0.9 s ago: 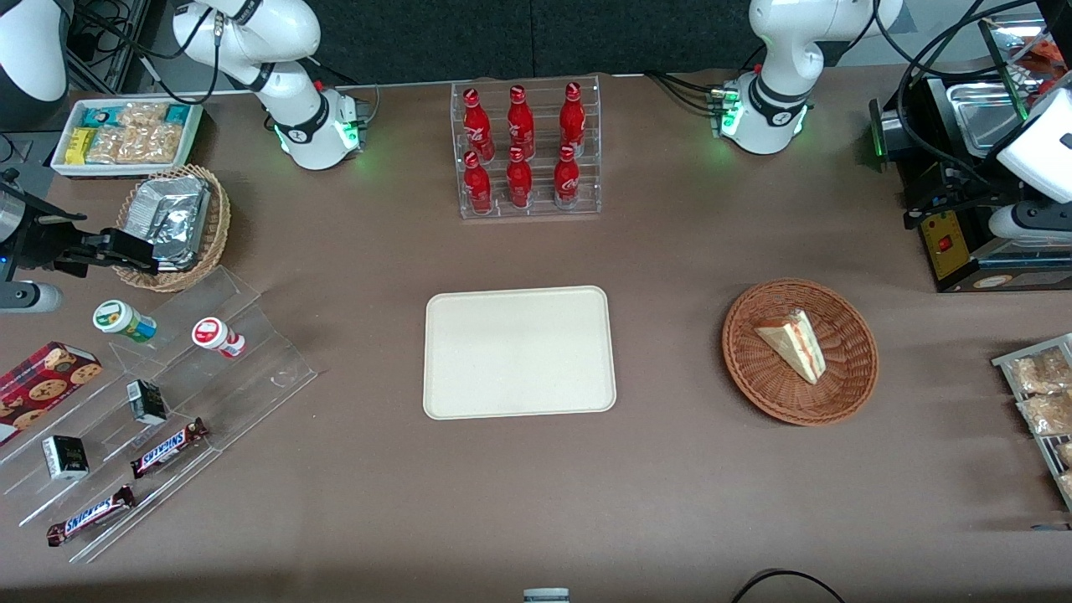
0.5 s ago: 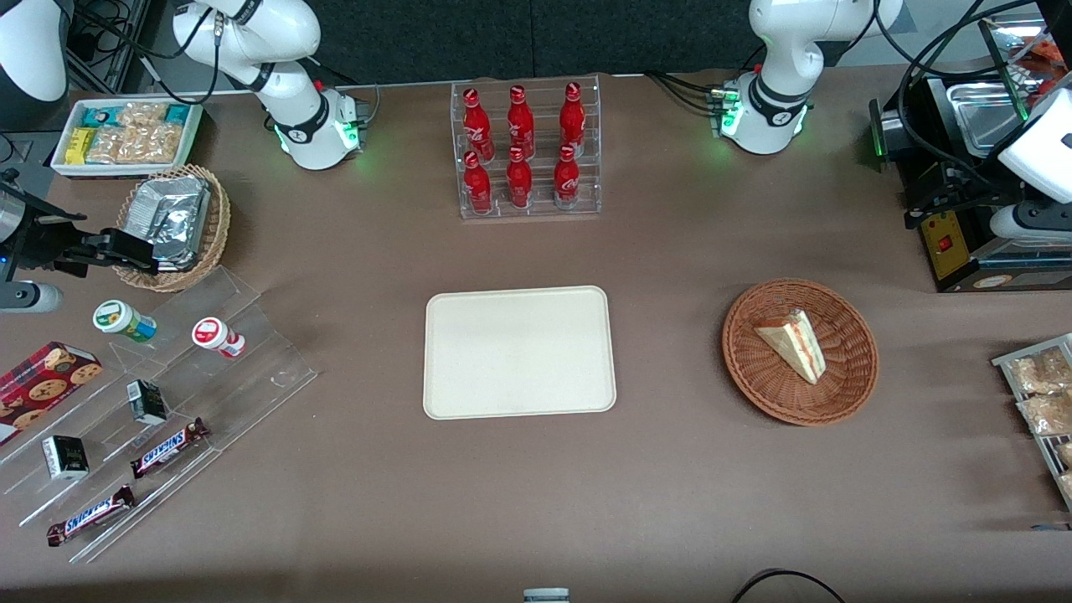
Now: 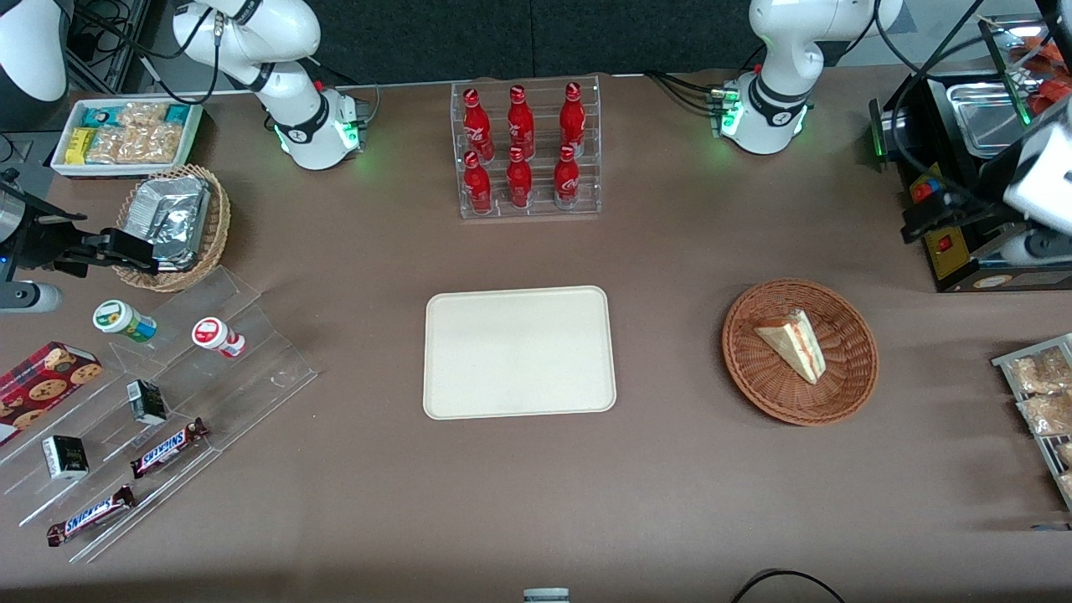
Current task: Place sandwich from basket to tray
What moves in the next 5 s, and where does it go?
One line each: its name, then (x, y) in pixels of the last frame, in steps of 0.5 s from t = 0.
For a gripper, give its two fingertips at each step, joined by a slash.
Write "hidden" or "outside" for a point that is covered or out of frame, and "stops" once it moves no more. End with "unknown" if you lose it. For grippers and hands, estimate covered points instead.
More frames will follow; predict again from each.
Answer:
triangular sandwich: (794, 343) (794, 343) (794, 343) (794, 344) (795, 347) (795, 350) (756, 347) (643, 340) (557, 343) (529, 349) (526, 351)
gripper: (907, 238)/(975, 227) (850, 307)/(900, 282) (810, 336)/(849, 308) (789, 344)/(824, 317) (781, 345)/(814, 321) (788, 346)/(801, 337) (770, 338)/(780, 333) (629, 315)/(638, 313) (547, 324)/(556, 324) (528, 341)/(537, 341) (517, 344)/(531, 344)

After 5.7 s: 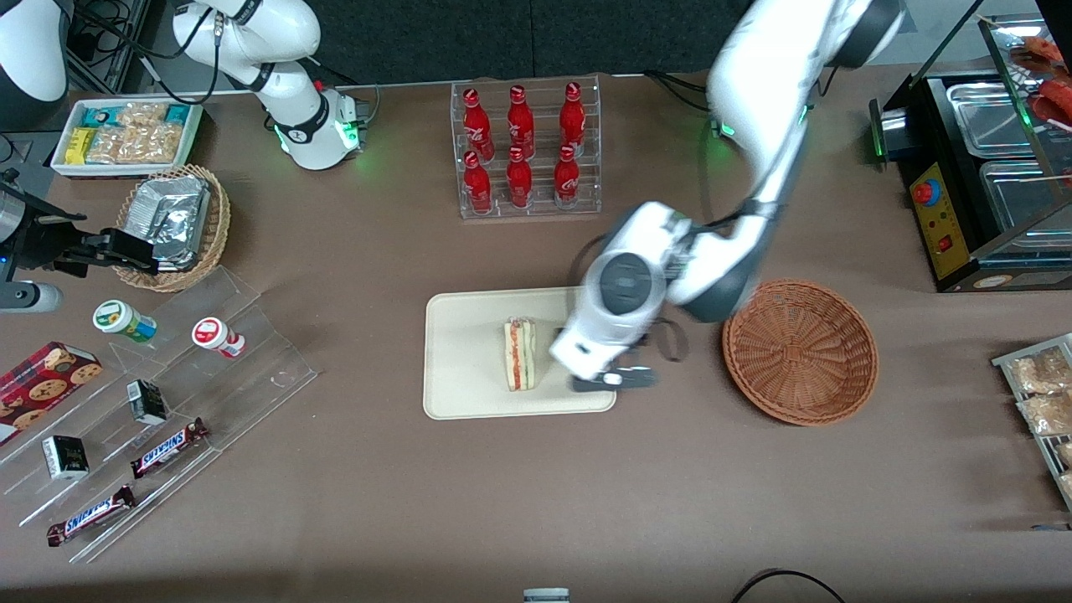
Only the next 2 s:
gripper: (574, 350)/(624, 346) (727, 323)/(779, 325) (853, 264)/(913, 264) (882, 247)/(949, 248) (894, 231)/(968, 233)

